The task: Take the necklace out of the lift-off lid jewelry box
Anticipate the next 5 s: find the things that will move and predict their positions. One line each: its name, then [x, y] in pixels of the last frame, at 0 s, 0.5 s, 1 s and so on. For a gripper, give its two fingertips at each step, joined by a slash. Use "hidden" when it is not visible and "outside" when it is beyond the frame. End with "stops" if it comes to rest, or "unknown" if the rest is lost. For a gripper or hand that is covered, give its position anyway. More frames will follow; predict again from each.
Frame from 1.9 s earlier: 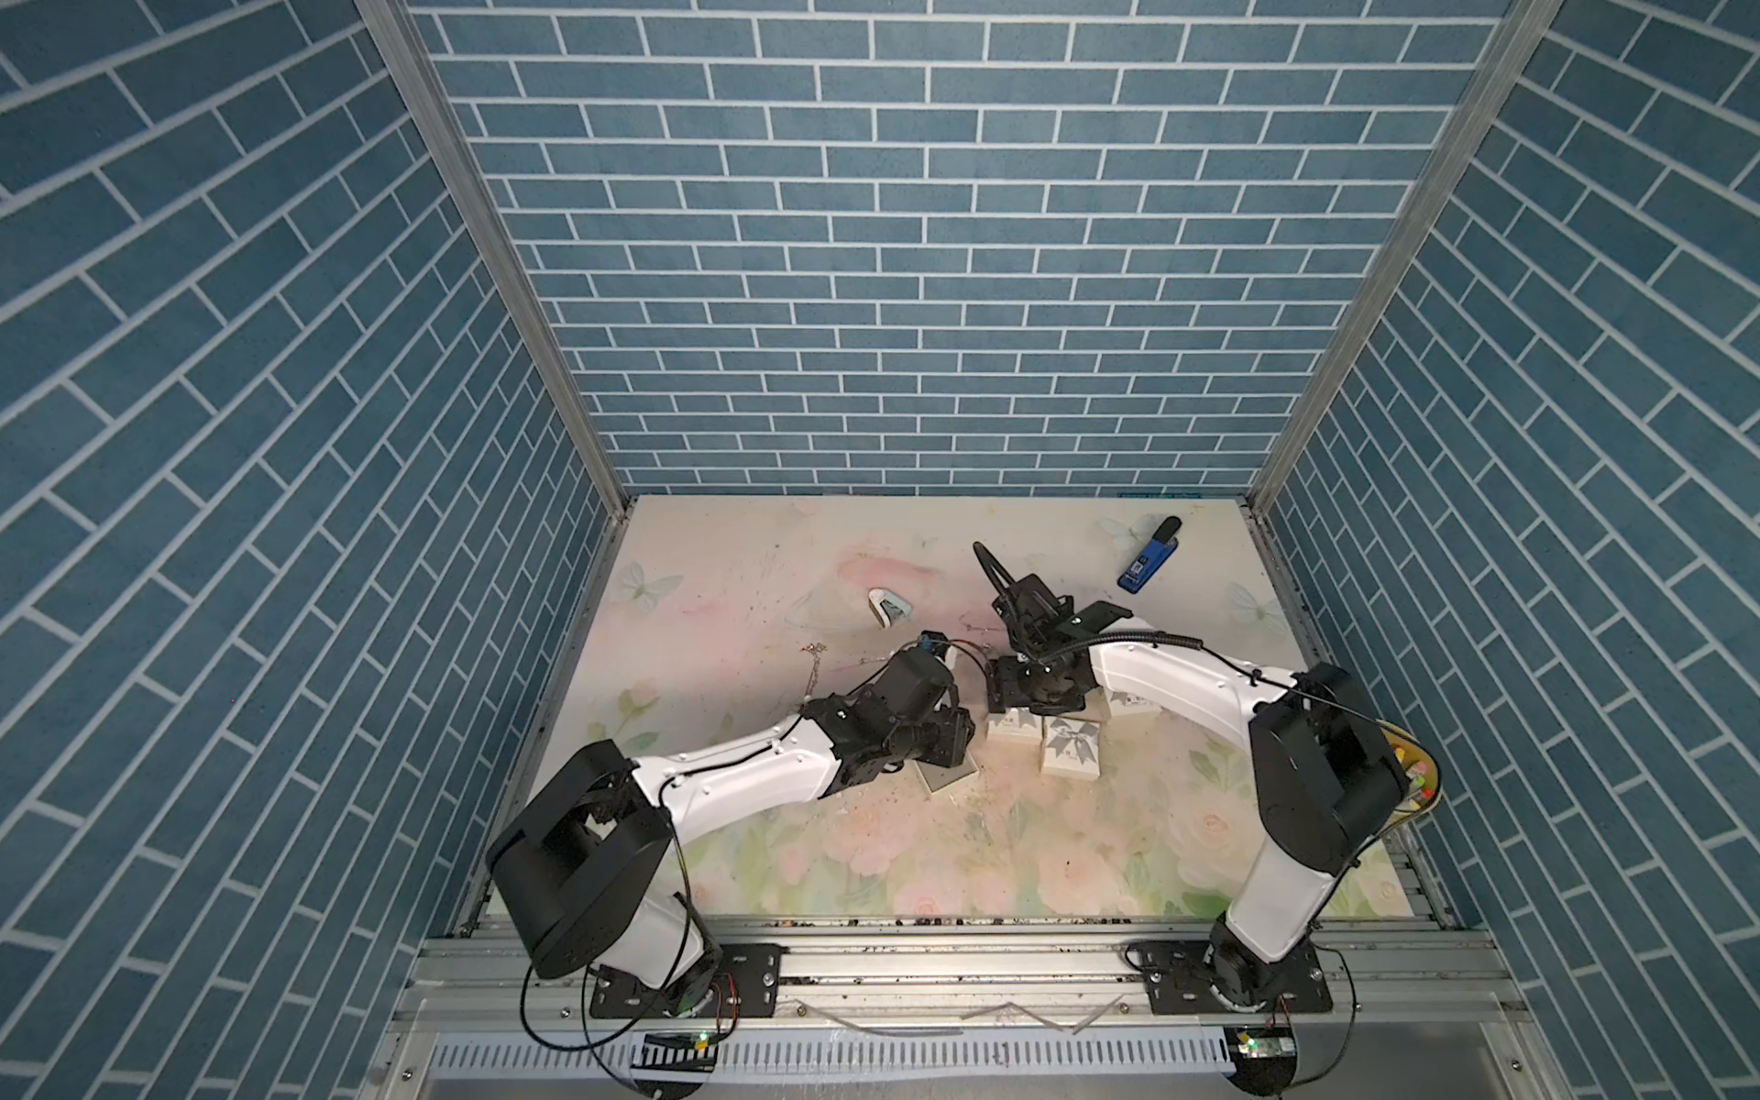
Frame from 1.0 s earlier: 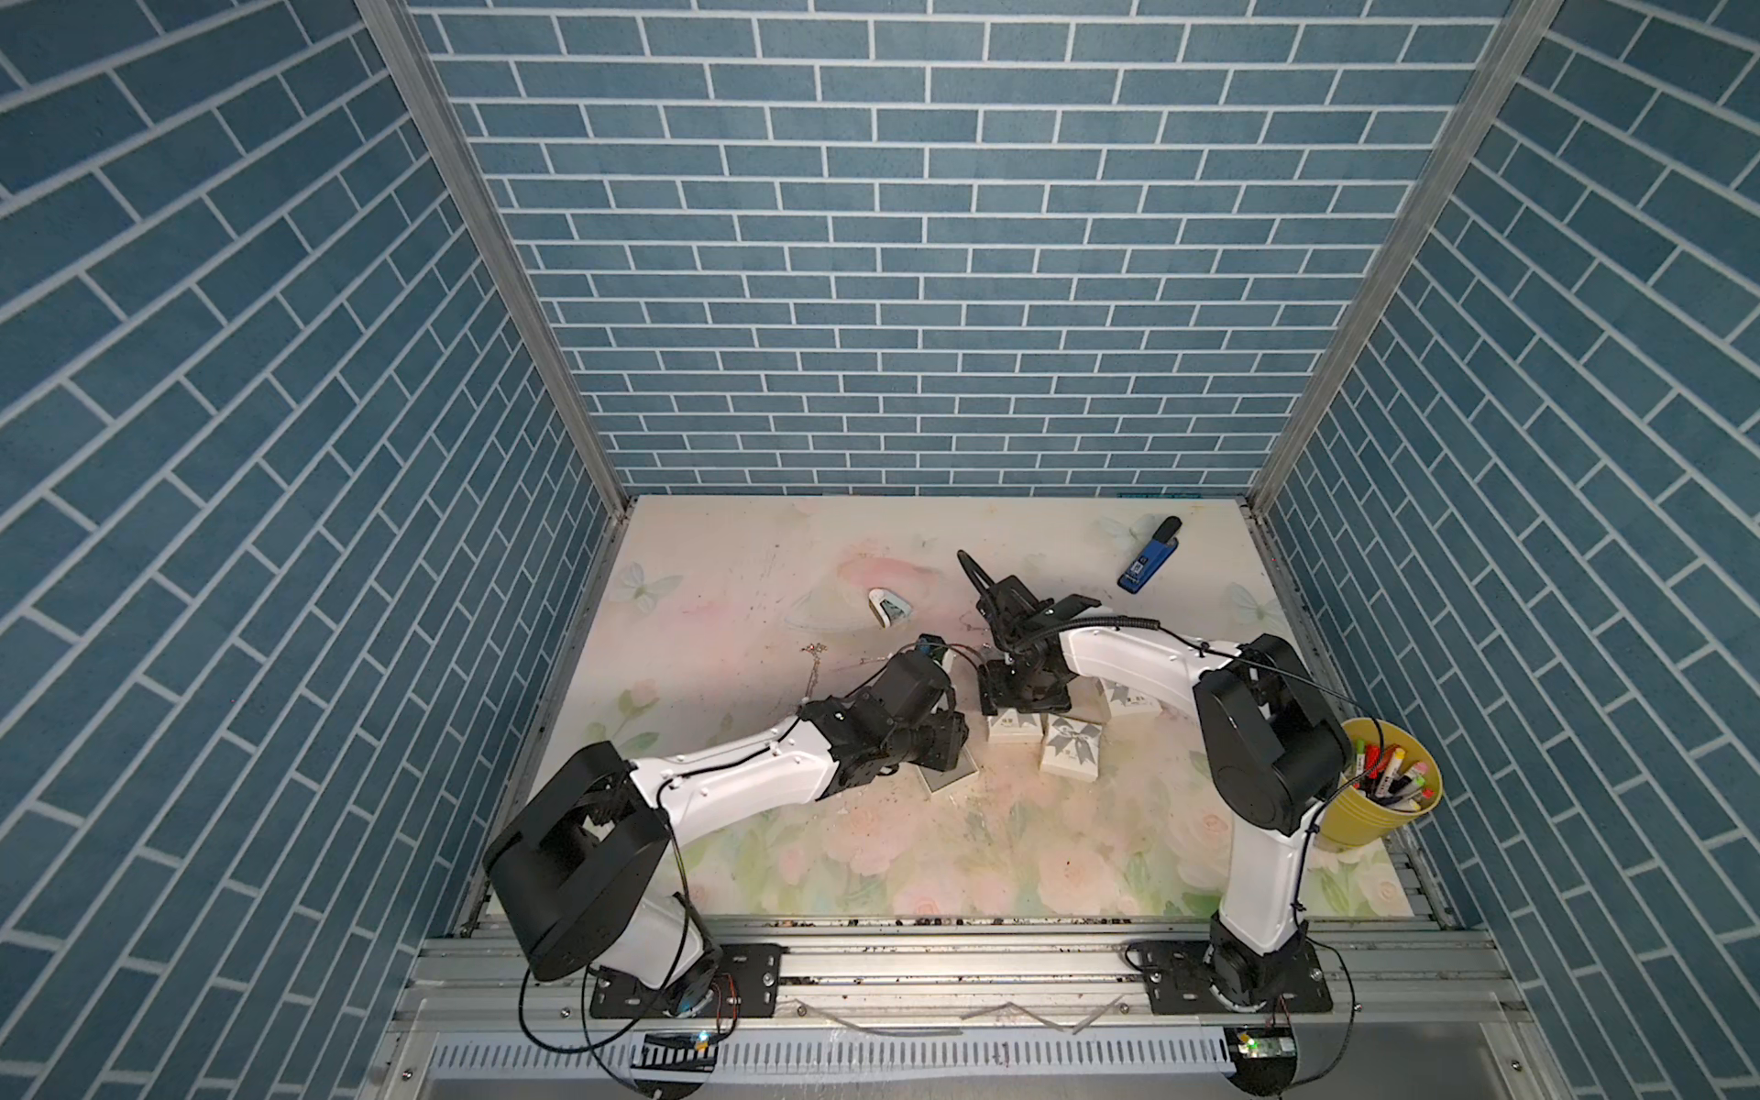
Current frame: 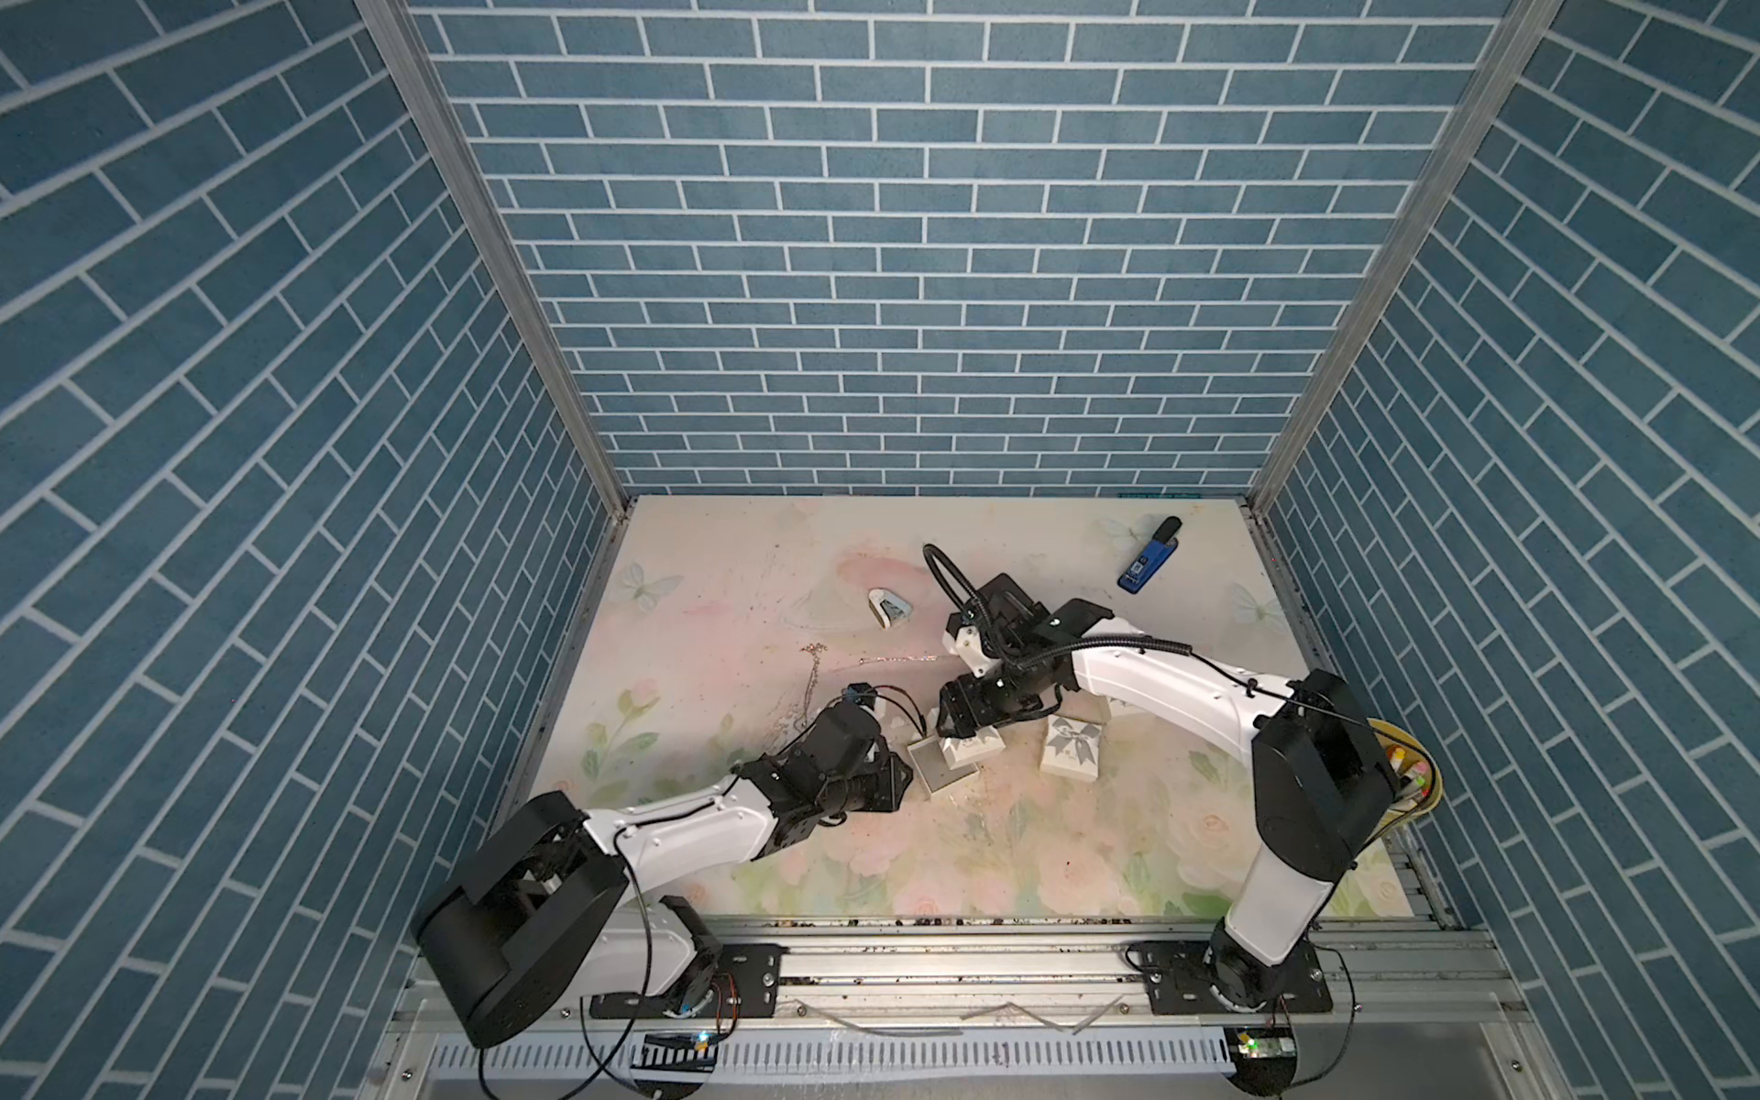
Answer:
robot's left gripper: [894, 775]/[912, 775] [905, 772]/[921, 771] [906, 770]/[922, 769] [907, 770]/[923, 769] [908, 770]/[923, 769] [906, 772]/[922, 770] [902, 769]/[922, 766] [918, 764]/[930, 761] stops

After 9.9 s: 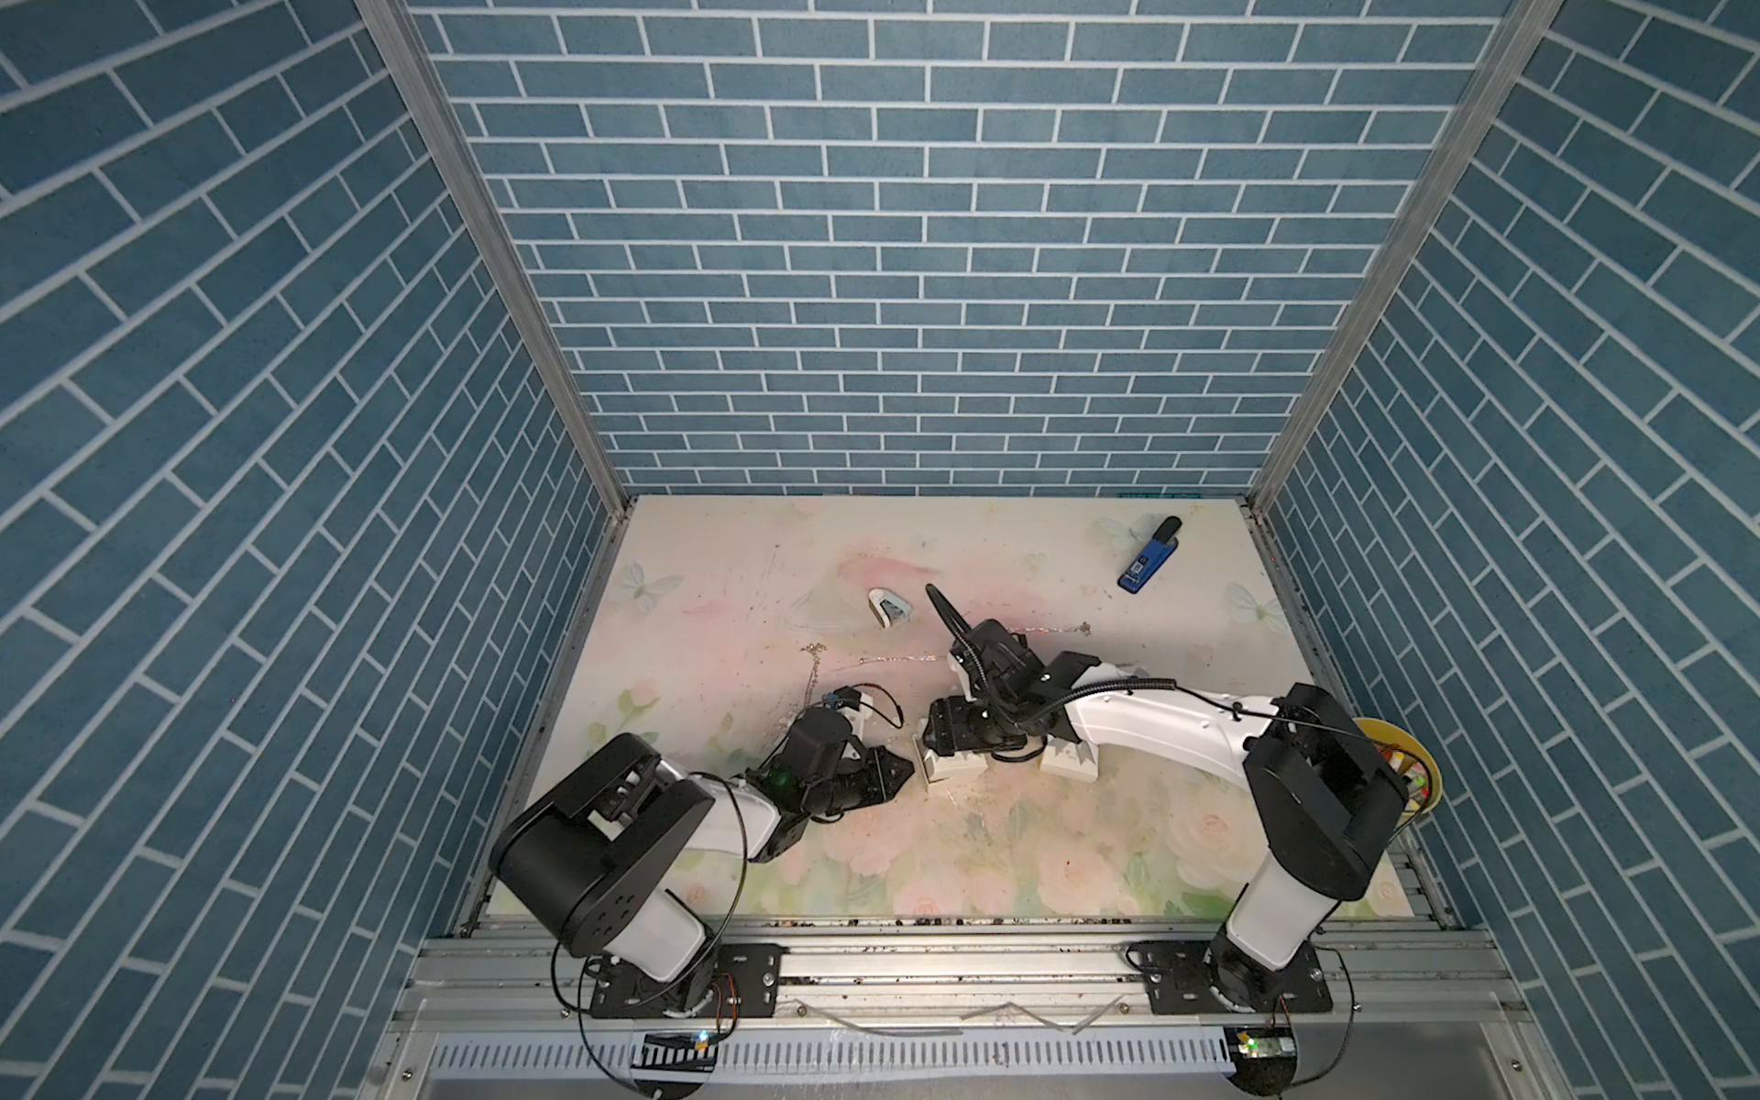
robot's left gripper: [906, 770]/[913, 768] [916, 763]/[921, 762] [921, 763]/[926, 762] [926, 761]/[932, 759] [914, 761]/[928, 758] [894, 755]/[916, 749] [917, 757]/[940, 753] [927, 758]/[941, 755] [914, 723]/[941, 723] [807, 632]/[876, 649] [712, 630]/[784, 643]
robot's right gripper: [926, 741]/[970, 738] [926, 742]/[969, 738] [927, 744]/[971, 739] [931, 743]/[975, 738] [936, 750]/[988, 743] [947, 729]/[995, 726] [962, 738]/[1002, 739] [959, 747]/[988, 748] [975, 720]/[1010, 718] [1081, 654]/[1154, 647] [1191, 669]/[1267, 683]

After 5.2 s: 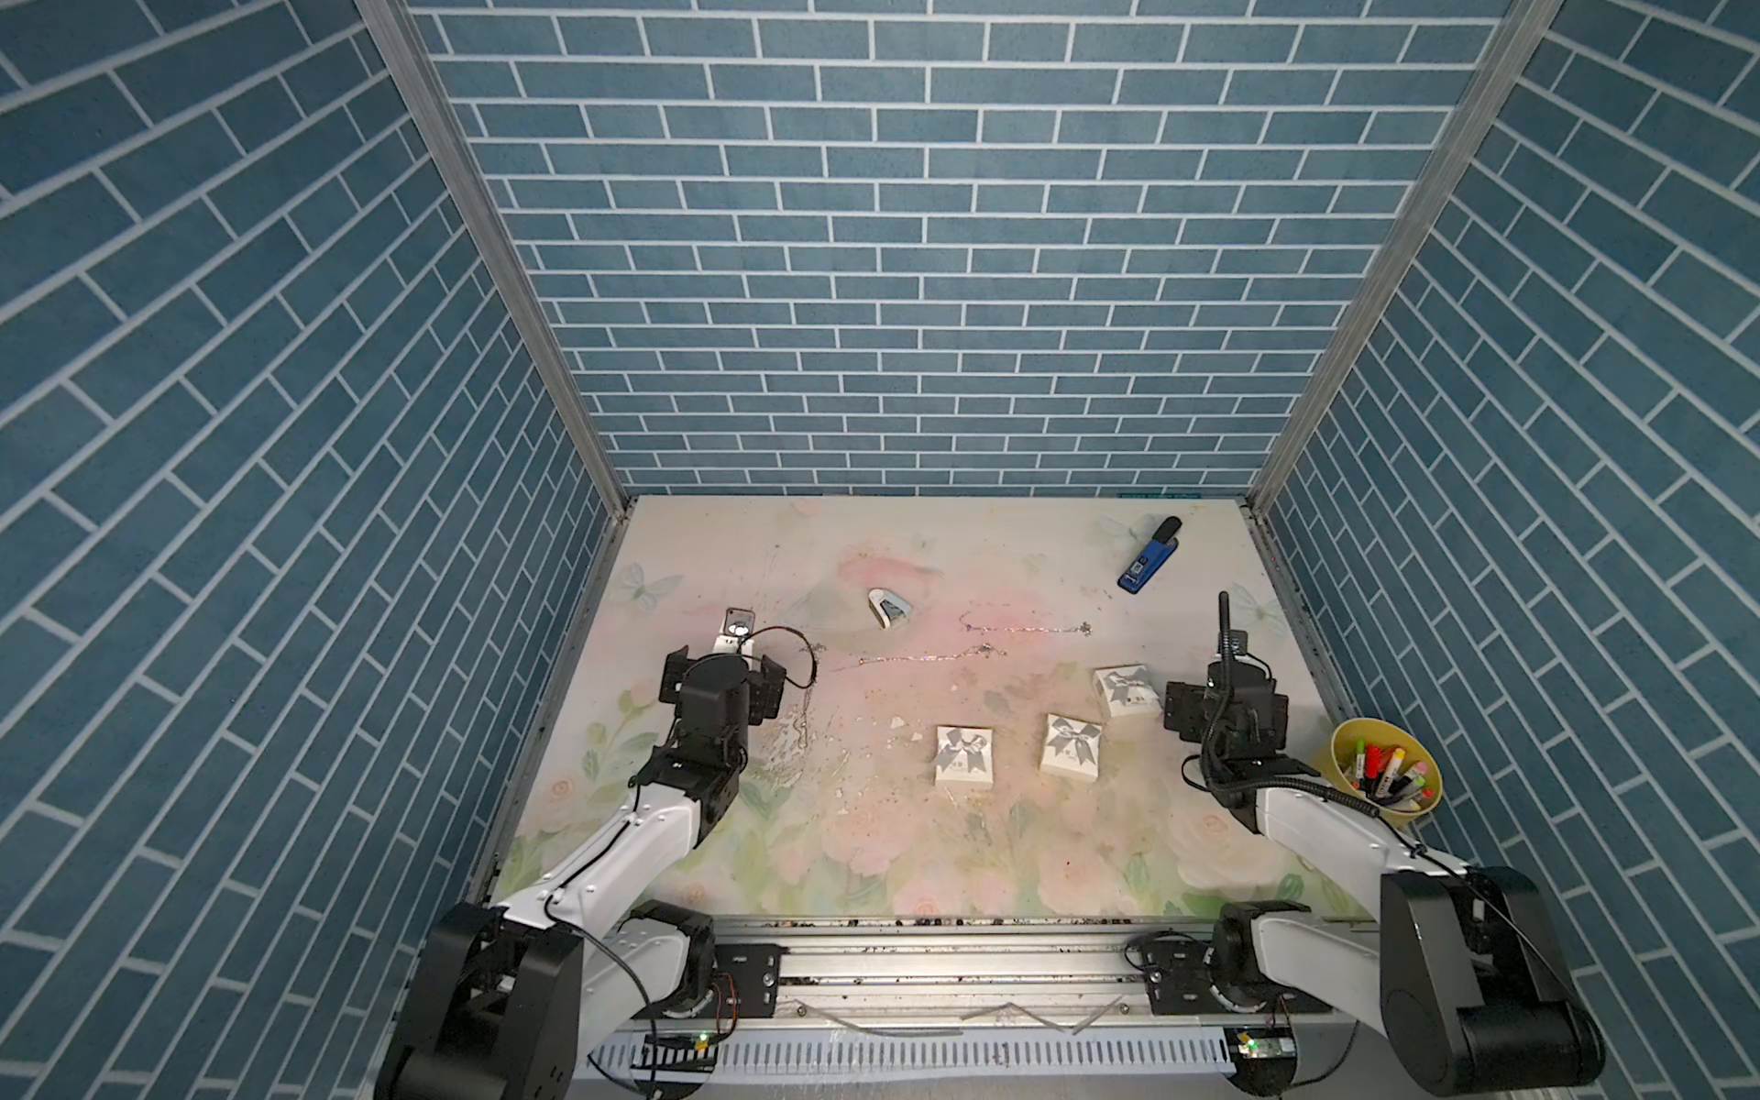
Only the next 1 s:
robot's right gripper: [1185, 688]/[1259, 697] [1171, 662]/[1239, 670] [1180, 645]/[1247, 656]

